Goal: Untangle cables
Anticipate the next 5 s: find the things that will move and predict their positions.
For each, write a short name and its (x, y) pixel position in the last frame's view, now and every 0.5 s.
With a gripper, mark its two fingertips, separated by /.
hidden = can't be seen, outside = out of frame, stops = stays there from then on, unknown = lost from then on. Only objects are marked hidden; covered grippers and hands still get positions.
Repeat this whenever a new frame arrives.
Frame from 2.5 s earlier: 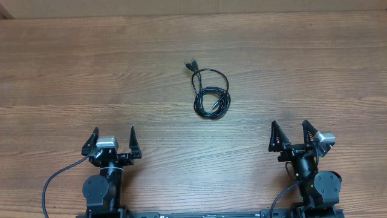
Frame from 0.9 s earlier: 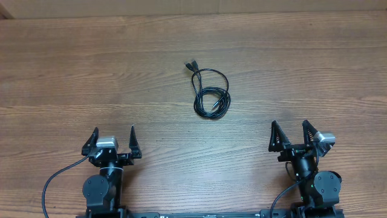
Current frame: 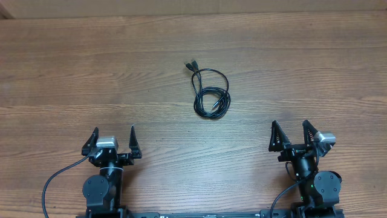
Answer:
robot's left gripper: (99, 130)/(131, 127) (99, 130)/(131, 127) (95, 125)/(129, 123) (77, 118)/(117, 114) (50, 58)/(102, 60) (95, 38)/(133, 53) (126, 41)/(156, 58) (133, 41)/(162, 59) (139, 43)/(165, 56) (169, 48)/(192, 62) (181, 58)/(181, 58)
robot's right gripper: (276, 123)/(304, 122) (276, 123)/(304, 122) (276, 123)/(304, 122) (276, 123)/(304, 122) (275, 123)/(303, 122) (274, 123)/(302, 123) (274, 123)/(302, 122) (275, 77)/(306, 79) (249, 78)/(269, 85) (250, 75)/(265, 80) (244, 92)/(244, 92)

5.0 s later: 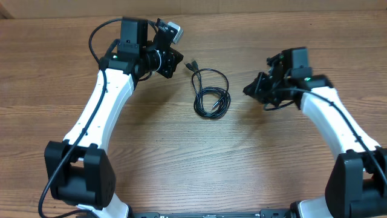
robot's left gripper: (181, 58)/(181, 58) (190, 73)/(195, 75) (199, 87)/(211, 95) (199, 92)/(206, 103) (205, 94)/(212, 107) (211, 92)/(217, 102) (215, 96)/(219, 102) (215, 94)/(219, 99) (210, 76)/(210, 76) (176, 54)/(194, 58) (176, 57)/(197, 71)
robot's right gripper: (244, 92)/(244, 92) (228, 105)/(231, 107) (227, 106)/(230, 109) (222, 103)/(226, 107) (226, 104)/(226, 104) (225, 105)/(225, 105) (225, 105)/(225, 105) (225, 105)/(225, 105) (225, 105)/(225, 105) (224, 106)/(224, 106) (229, 102)/(229, 102)

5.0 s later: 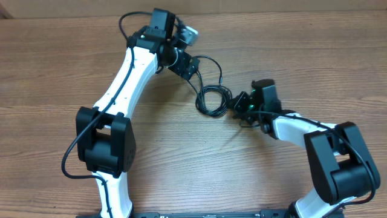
robot's left gripper: (176, 57)/(197, 71) (201, 75)/(209, 93) (221, 94)/(226, 109) (222, 97)/(228, 109) (223, 99)/(227, 108) (224, 100)/(228, 109) (220, 104)/(221, 104) (213, 98)/(213, 98) (214, 100)/(214, 100) (213, 96)/(213, 96) (214, 97)/(214, 97)
robot's right gripper: (229, 102)/(229, 102) (232, 101)/(237, 105) (231, 103)/(234, 105) (234, 104)/(234, 104) (235, 103)/(235, 103) (235, 104)/(235, 104) (234, 102)/(236, 103) (228, 92)/(234, 98) (228, 96)/(232, 100) (223, 94)/(227, 98) (222, 92)/(226, 99)

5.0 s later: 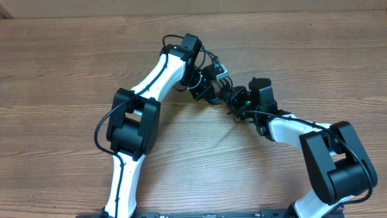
tangled black cables: (212, 87) (211, 86) (213, 86) (213, 86) (212, 85) (210, 84) (210, 86) (214, 89) (219, 92) (223, 95) (223, 95)
robot's left gripper: (214, 97)/(214, 97) (211, 95)/(212, 96) (217, 95)/(217, 95) (216, 95)/(216, 95) (202, 79)/(202, 79) (170, 64)/(171, 64) (159, 77)/(171, 76) (189, 73)/(204, 84) (215, 84)/(218, 105) (219, 98)/(220, 111) (223, 98)/(224, 111)
robot's right gripper: (222, 92)/(226, 99) (222, 92)/(227, 100) (225, 92)/(228, 95) (227, 98)/(227, 98) (228, 99)/(228, 99) (229, 99)/(230, 99) (230, 98)/(230, 98) (243, 100)/(243, 100) stops

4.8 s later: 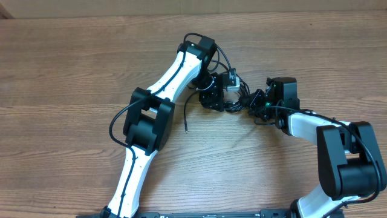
tangled black cables: (223, 95) (223, 95) (220, 93) (218, 90) (216, 88) (214, 89) (214, 89) (215, 88) (216, 87) (214, 86) (209, 85)
robot's left gripper: (222, 98)/(223, 110) (224, 107)/(224, 108) (221, 100)/(221, 100) (218, 97)/(218, 97) (218, 97)/(218, 97) (218, 97)/(218, 97) (212, 83)/(212, 83) (196, 86)/(196, 86) (183, 100)/(183, 100) (166, 83)/(171, 89) (154, 78)/(175, 83)
robot's right gripper: (242, 100)/(242, 100) (242, 99)/(242, 99) (240, 99)/(242, 101) (235, 95)/(243, 103) (230, 91)/(237, 96) (231, 97)/(231, 97) (234, 96)/(234, 96) (244, 89)/(244, 89) (248, 88)/(248, 88) (252, 89)/(252, 89) (245, 85)/(245, 86)

